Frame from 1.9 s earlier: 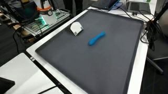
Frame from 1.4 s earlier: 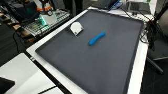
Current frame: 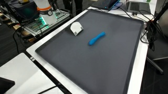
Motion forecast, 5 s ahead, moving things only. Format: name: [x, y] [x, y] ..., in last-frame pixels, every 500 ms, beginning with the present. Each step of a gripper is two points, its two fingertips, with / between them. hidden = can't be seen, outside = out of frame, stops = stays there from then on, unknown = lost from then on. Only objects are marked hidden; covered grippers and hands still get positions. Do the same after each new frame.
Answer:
white dough scraper with markers: [77, 28] [77, 28] [77, 28] [77, 28] [77, 28] [77, 28] [77, 28] [77, 29] [76, 28] [78, 24] [80, 19]
gripper: [59, 8]/[70, 7] [66, 13]/[76, 13] [69, 19]/[78, 20] [71, 23]/[80, 24] [71, 24]/[80, 25] [72, 24]/[80, 26] [73, 26]/[79, 27] [75, 27]/[78, 27] [77, 27]/[78, 27] [78, 25]/[79, 25] [80, 19]/[81, 19]

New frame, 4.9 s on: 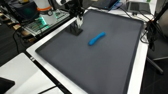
white dough scraper with markers: [80, 21] [84, 12] [88, 14] [93, 17] [96, 19] [98, 20] [101, 22] [104, 25] [105, 27] [106, 29] [106, 30]
gripper: [80, 20]/[81, 20] [82, 12]/[83, 12] [90, 13]/[91, 13] [94, 19]/[94, 19] [94, 19]/[94, 19] [96, 19]/[97, 19] [99, 22]/[100, 21] [102, 25]/[102, 25] [103, 27]/[103, 27] [103, 29]/[104, 29] [103, 30]/[104, 29]

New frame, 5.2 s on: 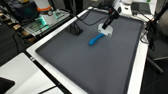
white dough scraper with markers: [106, 30] [105, 30] [105, 31] [104, 31] [103, 31] [102, 30] [101, 30] [100, 29] [100, 28] stops
gripper: [103, 30]/[104, 29] [103, 30]/[104, 30] [103, 31]/[103, 30] [102, 31]/[102, 31] [101, 31]/[101, 30] [99, 30]/[100, 30] [98, 30]/[99, 30] [97, 29]/[98, 28] [98, 27]/[98, 27] stops

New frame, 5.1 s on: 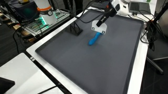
white dough scraper with markers: [99, 27] [99, 28] [100, 30] [100, 31] [99, 31] [98, 32] [98, 32] [97, 32] [95, 31] [96, 30] [97, 29]
gripper: [97, 27]/[97, 27] [97, 28]/[98, 28] [98, 30]/[98, 29] [98, 31]/[98, 30] [97, 32]/[98, 31] [96, 32]/[97, 31] [96, 32]/[96, 32] [94, 31]/[94, 31] [93, 31]/[94, 31] [94, 31]/[95, 30] [95, 29]/[95, 28]

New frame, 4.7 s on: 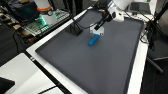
white dough scraper with markers: [97, 30] [97, 29] [96, 30] [97, 31] [98, 32] [98, 33] [98, 34] [97, 35] [96, 35] [95, 34] [94, 34]
gripper: [95, 30]/[95, 29] [95, 29]/[95, 28] [94, 30]/[94, 30] [94, 31]/[95, 31] [95, 33]/[96, 32] [95, 34]/[96, 33] [95, 34]/[96, 34] [95, 35]/[95, 34] [94, 35]/[94, 34] [92, 34]/[93, 34] [91, 34]/[92, 34]

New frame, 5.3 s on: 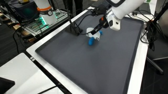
white dough scraper with markers: [93, 34] [92, 33] [92, 33] [93, 34] [95, 34] [96, 33] [97, 31] [96, 32] [95, 33] [96, 35] [96, 36]
gripper: [91, 34]/[91, 33] [90, 33]/[90, 33] [89, 33]/[90, 33] [90, 33]/[91, 33] [93, 34]/[93, 34] [94, 33]/[95, 33] [95, 31]/[95, 31] [93, 32]/[94, 31] [93, 33]/[93, 33] [93, 35]/[93, 35] [93, 36]/[94, 35]

